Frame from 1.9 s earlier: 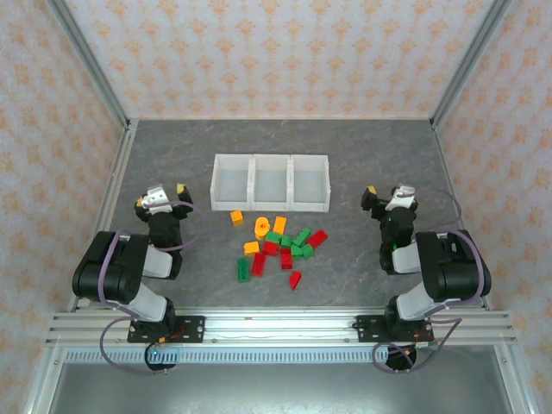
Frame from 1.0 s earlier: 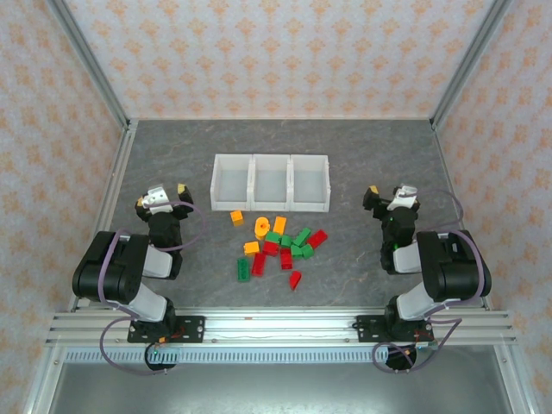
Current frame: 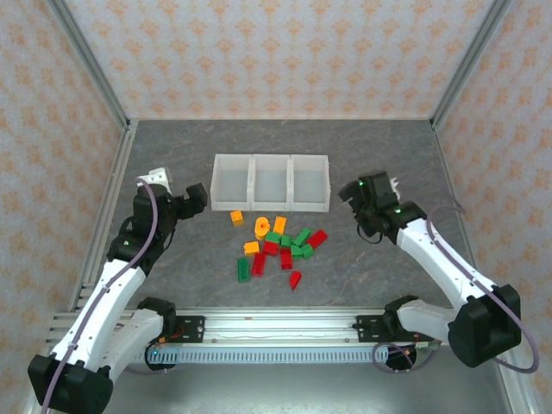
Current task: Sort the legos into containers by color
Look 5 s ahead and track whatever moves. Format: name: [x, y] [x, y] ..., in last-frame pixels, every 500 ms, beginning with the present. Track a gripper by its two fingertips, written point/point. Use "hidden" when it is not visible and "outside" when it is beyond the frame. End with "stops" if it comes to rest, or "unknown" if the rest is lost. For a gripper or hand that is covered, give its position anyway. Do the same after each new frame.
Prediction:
long red brick: [317, 239] [317, 239] [317, 239] [317, 239] [317, 242] [320, 244] [320, 210] [313, 183] [303, 176] [302, 187] [303, 187]
robot's left gripper: [167, 195]/[198, 187] [175, 206]/[205, 202] stops
robot's right gripper: [347, 194]/[364, 218] [323, 228]/[342, 246] [315, 224]/[334, 240] [316, 228]/[332, 241] [322, 232]/[333, 240] [325, 233]/[334, 239] [329, 203]/[337, 208] [319, 162]/[327, 164] [299, 159]/[308, 159] [292, 166]/[311, 164] [295, 170]/[324, 174]

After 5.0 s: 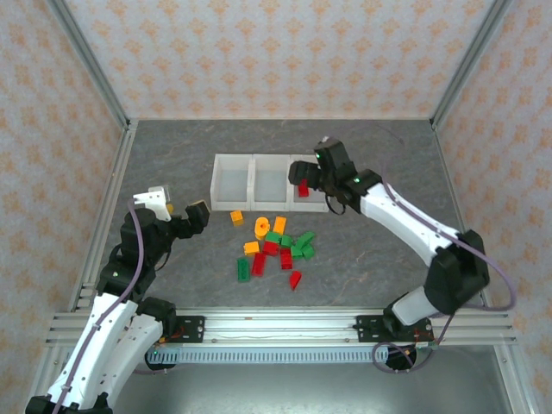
long green brick: [304, 239] [304, 239] [304, 239] hidden hidden hidden [303, 233] hidden hidden hidden [272, 186]
robot's left gripper: [172, 206]/[202, 203] [185, 209]/[214, 207] [187, 210]/[216, 209] [189, 210]/[217, 209] [189, 210]/[218, 210] [188, 210]/[217, 209] stops
robot's right gripper: [296, 172]/[324, 177] [292, 225]/[319, 225] [290, 241]/[318, 239] [290, 243]/[317, 241] [295, 242]/[318, 240] [292, 233]/[317, 229] [295, 231]/[318, 226] [298, 228]/[315, 225] [270, 169]/[287, 167] [259, 174]/[274, 171] [249, 162]/[278, 159]

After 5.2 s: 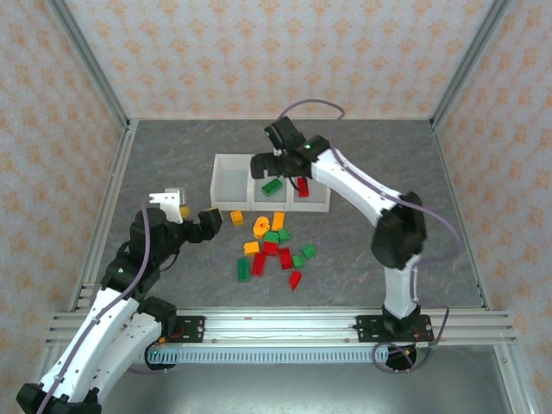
small green brick: [309, 251] [309, 251] [309, 251] [308, 251] hidden hidden hidden hidden [265, 174] stops
robot's left gripper: [189, 209]/[217, 209] [214, 220]/[241, 226] [218, 221]/[244, 229] [217, 220]/[243, 228] stops
robot's right gripper: [258, 170]/[289, 167] [303, 234]/[328, 234] [302, 243]/[324, 241] [301, 250]/[319, 247] [304, 249]/[314, 247] [282, 197]/[291, 196] [261, 172]/[268, 170] [256, 170]/[280, 166] [277, 197]/[305, 193] [292, 248]/[317, 246] [289, 256]/[309, 255]

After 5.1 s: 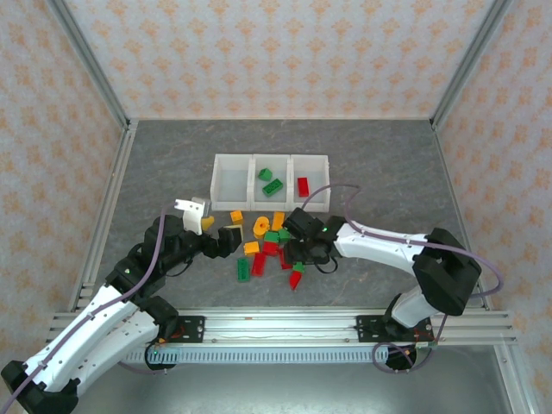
small green brick: [299, 266] [299, 266] hidden hidden hidden hidden [264, 180] stops
robot's left gripper: [214, 219]/[240, 227] [214, 219]/[241, 228] [214, 219]/[241, 228] [214, 219]/[241, 228] [213, 219]/[240, 228] [212, 218]/[238, 227] [211, 218]/[239, 226] [203, 225]/[233, 221] [213, 231]/[243, 224] [224, 220]/[249, 215] [225, 218]/[242, 214]
robot's right gripper: [291, 258]/[310, 257] [298, 264]/[311, 263] [303, 265]/[316, 264] [306, 258]/[315, 257] [274, 187]/[282, 186] [261, 175]/[268, 173] [253, 177]/[274, 172] [277, 181]/[309, 176] [301, 202]/[333, 199] [307, 205]/[339, 202] [307, 206]/[339, 203]

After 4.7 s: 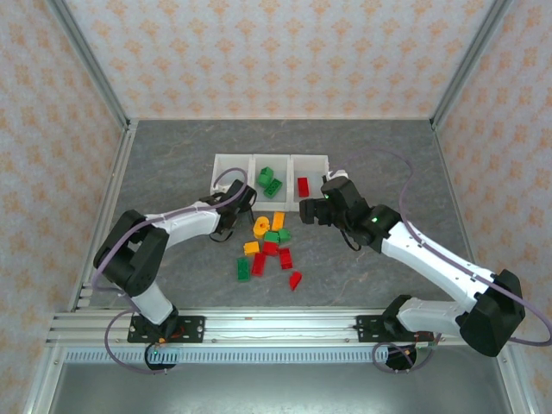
robot's left gripper: [223, 220]/[244, 215] [229, 217]/[240, 214] [226, 210]/[234, 208] [219, 178]/[228, 175] [226, 173]/[236, 171] [215, 172]/[243, 167] [220, 215]/[250, 211] [232, 247]/[262, 245] [235, 243]/[259, 241] [233, 247]/[255, 245] [235, 247]/[249, 246]
robot's right gripper: [307, 205]/[339, 202] [309, 206]/[341, 202] [313, 204]/[346, 201] [320, 199]/[353, 197] [324, 201]/[358, 200] [324, 201]/[358, 199] [323, 205]/[356, 203] stops

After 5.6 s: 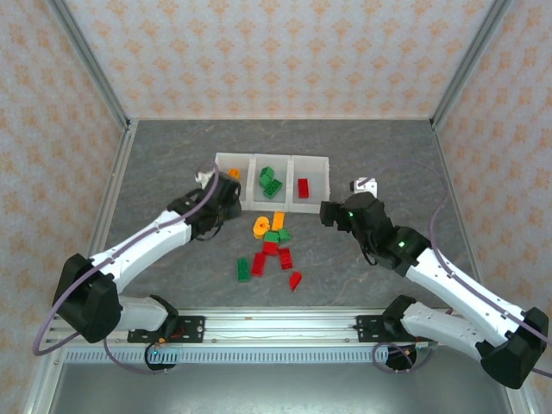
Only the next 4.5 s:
rounded yellow brick: [261, 228] [261, 228] [261, 228] [261, 228] [261, 228] [261, 228] [256, 229] [247, 230] hidden hidden
robot's left gripper: [221, 207]/[233, 204] [223, 177]/[234, 175] [220, 184]/[239, 180] [225, 188]/[256, 186] [247, 211]/[276, 215] [253, 222]/[273, 226] [248, 224]/[263, 227] [240, 228]/[252, 228] [231, 202]/[243, 201] [222, 177]/[234, 176]
robot's right gripper: [329, 203]/[362, 203] [335, 204]/[368, 207] [337, 210]/[369, 212] [335, 212]/[367, 214] stops

